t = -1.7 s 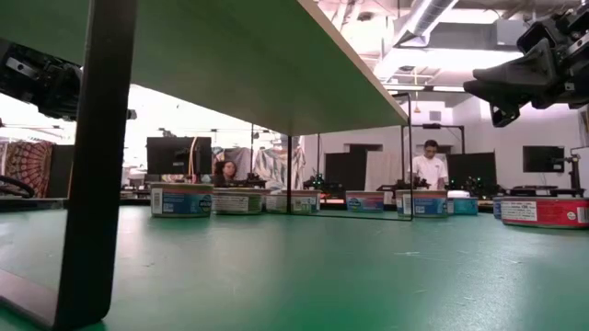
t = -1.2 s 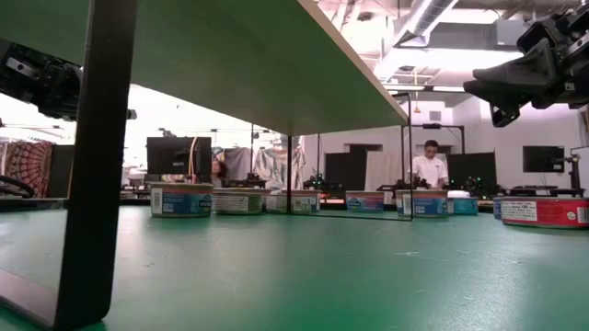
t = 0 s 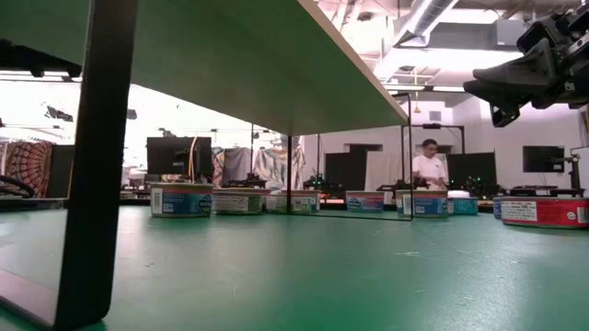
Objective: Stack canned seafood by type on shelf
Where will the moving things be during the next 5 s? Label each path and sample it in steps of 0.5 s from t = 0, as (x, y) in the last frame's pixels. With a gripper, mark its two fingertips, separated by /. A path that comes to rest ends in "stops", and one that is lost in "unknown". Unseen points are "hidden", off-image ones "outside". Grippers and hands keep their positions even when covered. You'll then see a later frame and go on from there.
blue-label round can: (421, 203) (421, 203) (421, 203) (421, 203) (421, 203) (421, 203) (421, 203) (421, 203) (420, 197) (432, 200) (445, 204)
robot's left gripper: (161, 52)/(161, 52) (160, 39)/(160, 39) (151, 63)/(151, 63) (155, 64)/(155, 64) (177, 73)/(177, 73) (192, 95)/(192, 95) (207, 90)/(207, 90) stops
robot's right gripper: (472, 84)/(463, 94) (476, 28)/(466, 43) outside (451, 68)/(451, 79) (445, 80)/(450, 88) (436, 128)/(442, 134) (449, 171)/(464, 178) (440, 194)/(453, 200) (443, 199)/(443, 199) (453, 177)/(453, 177) (453, 172)/(461, 177)

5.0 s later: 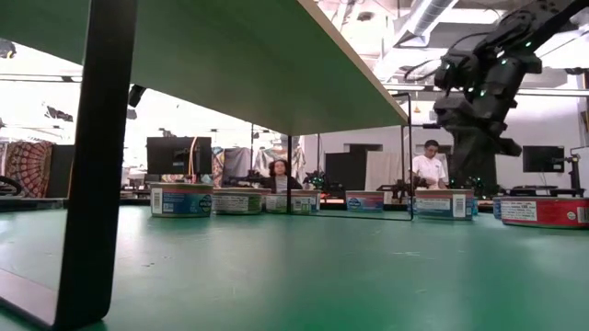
blue-label round can: (445, 204) (454, 197) (459, 193) (461, 193) (462, 193) (462, 193) (457, 180) (387, 62) (351, 56) hidden hidden
robot's left gripper: (207, 90)/(207, 90) (208, 89)/(208, 89) (209, 89)/(209, 89) (208, 88)/(210, 86) (206, 90)/(211, 84) (207, 90)/(212, 83) (207, 90)/(212, 83) (206, 90)/(212, 83) (221, 61)/(224, 52) (224, 26)/(226, 15) (236, 7)/outside
robot's right gripper: (453, 172)/(461, 177) (464, 200)/(469, 202) (474, 195)/(480, 197) (449, 151)/(461, 157) (449, 161)/(469, 164) (450, 180)/(470, 182) (455, 167)/(458, 167) (397, 62)/(389, 59) (364, 64)/(349, 58) (354, 62)/(334, 60) (361, 33)/(346, 41)

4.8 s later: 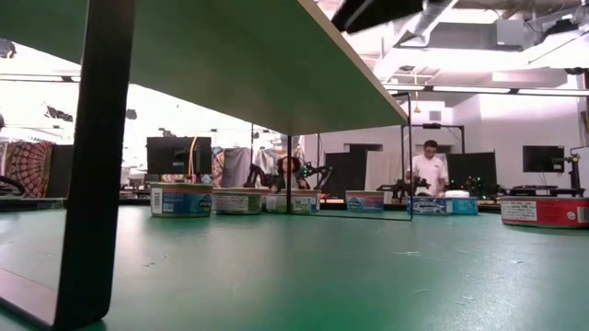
pink and blue round can: (364, 201) (364, 201) (364, 201) (364, 201) (364, 201) (364, 201) (364, 201) (364, 201) (364, 201) (367, 201) (380, 202)
robot's left gripper: (227, 7)/outside (252, 20)/(255, 7) (253, 25)/(256, 12) (249, 24)/(252, 11) (243, 47)/(247, 37) (241, 57)/(244, 49) (235, 66)/(239, 60) stops
robot's right gripper: (350, 34)/(329, 35) (364, 49)/(353, 60) (322, 37)/(308, 45) (330, 87)/(323, 80) (373, 41)/(379, 51) (400, 105)/(416, 113) (380, 163)/(397, 165) (380, 182)/(396, 185) (397, 196)/(411, 196) (381, 183)/(395, 186) (399, 192)/(411, 194)

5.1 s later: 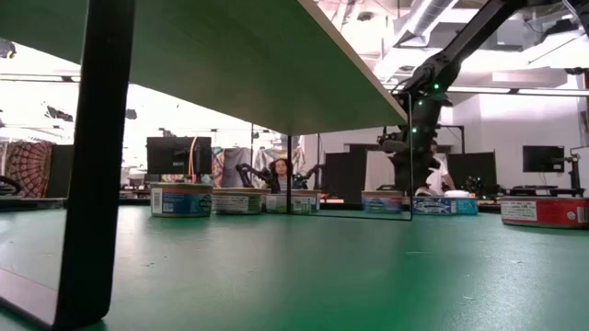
pink and blue round can: (382, 202) (391, 202) (399, 197) (401, 193) stops
dark blue rectangular tin: (431, 205) (440, 206) (446, 206) (463, 206) (477, 207) stops
robot's right gripper: (400, 191)/(410, 194) (399, 184)/(410, 190) (411, 198)/(415, 200) (433, 204)/(434, 204) (412, 159)/(418, 161) (391, 160)/(414, 160) (392, 170)/(414, 168) (398, 185)/(422, 184) (402, 190)/(410, 189) (404, 156)/(405, 156) (413, 160)/(403, 156)

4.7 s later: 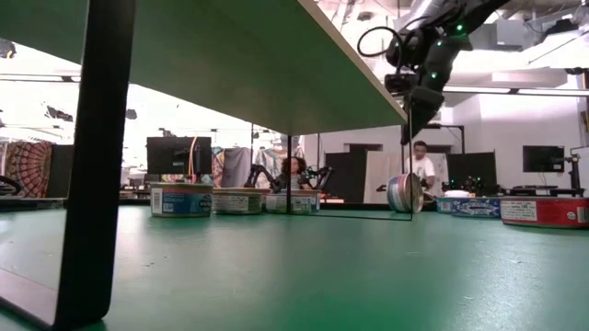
pink and blue round can: (405, 194) (405, 194) (405, 194) (400, 193) (391, 192) (398, 193) (405, 194) (414, 194) (434, 193) stops
robot's right gripper: (405, 143)/(403, 143) (406, 167)/(404, 163) (406, 166)/(411, 172) (384, 144)/(395, 163) (374, 141)/(366, 151) (389, 178)/(380, 182) (401, 181)/(383, 183) (421, 185)/(398, 183) (443, 182)/(421, 182) (418, 153)/(408, 147) (467, 166)/(471, 162)

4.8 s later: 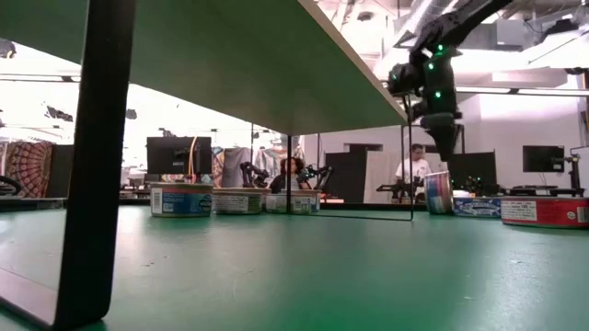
pink and blue round can: (438, 193) (436, 193) (430, 193) (426, 193) (426, 193) (420, 176) (389, 103) (345, 33) (327, 33) hidden (331, 44)
robot's left gripper: (229, 74)/(231, 68) (229, 74)/(231, 68) (229, 75)/(231, 68) (227, 77)/(229, 71) (227, 77)/(229, 71) (227, 77)/(229, 71) (238, 59)/(241, 51) (249, 37)/(252, 26) (258, 14)/(260, 3) outside (286, 11)/outside
robot's right gripper: (450, 159)/(454, 154) (451, 181)/(453, 176) (404, 178)/(404, 169) (405, 161)/(418, 166) (427, 187)/(437, 187) (420, 186)/(421, 184) (393, 88)/(390, 87) (343, 24)/(338, 17) (332, 59)/(324, 45) (333, 68)/(325, 55) (344, 68)/(332, 52)

